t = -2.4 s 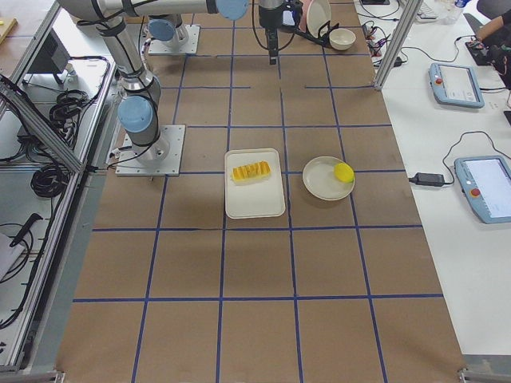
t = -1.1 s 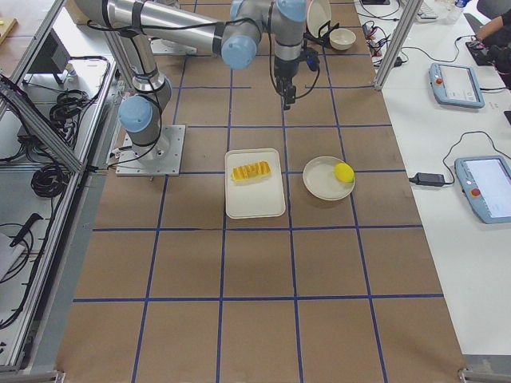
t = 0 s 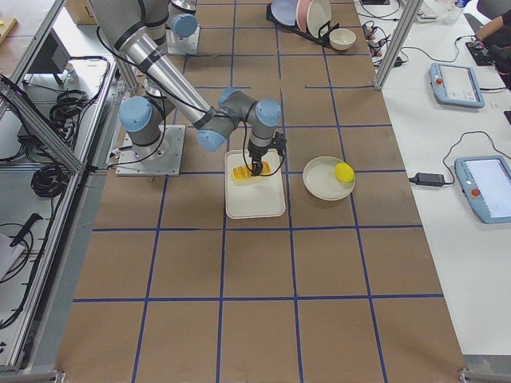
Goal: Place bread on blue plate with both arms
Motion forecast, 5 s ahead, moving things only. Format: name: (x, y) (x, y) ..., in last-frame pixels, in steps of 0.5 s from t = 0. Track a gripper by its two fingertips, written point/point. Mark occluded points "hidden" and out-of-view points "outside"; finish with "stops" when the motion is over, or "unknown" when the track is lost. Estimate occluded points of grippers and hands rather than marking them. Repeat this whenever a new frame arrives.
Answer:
yellow ridged bread: (251, 171) (253, 169) (255, 168) (261, 150) (269, 114) (270, 65) (268, 59) (267, 55) (268, 52) (281, 61) (291, 68)
blue plate: (285, 11) (285, 11) (285, 11) (285, 11) (285, 11) (285, 11) (285, 28) (285, 45) (285, 62) (286, 73) (287, 82)
left gripper: (257, 175)/(256, 167) (259, 173)/(258, 165) (261, 170)/(260, 164) (266, 153)/(265, 146) (275, 117)/(274, 110) (275, 69)/(275, 61) (274, 62)/(273, 56) (273, 57)/(272, 51) (274, 55)/(273, 49) (287, 63)/(285, 57) (298, 70)/(295, 64)

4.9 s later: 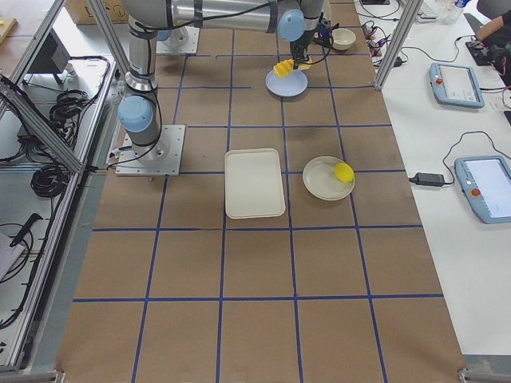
yellow ridged bread: (291, 67) (291, 71) (291, 76) (291, 79) stops
left gripper: (298, 69)/(295, 63) (298, 73)/(295, 67) (298, 77)/(295, 72) (298, 80)/(295, 74) (298, 81)/(295, 75) (299, 82)/(295, 75) (317, 74)/(315, 69) (317, 69)/(316, 65) (303, 66)/(302, 62) (289, 63)/(289, 59) (284, 66)/(284, 62)

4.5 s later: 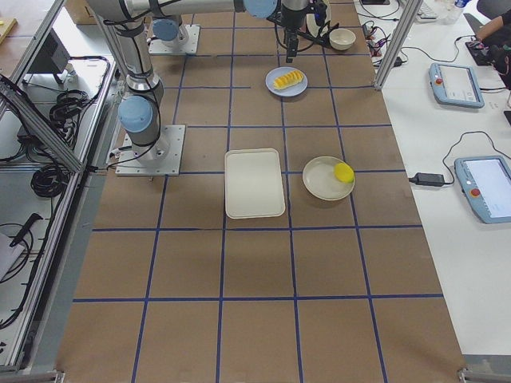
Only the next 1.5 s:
left gripper: (289, 63)/(289, 59) (284, 66)/(284, 62) (280, 68)/(280, 64) (277, 69)/(277, 65)

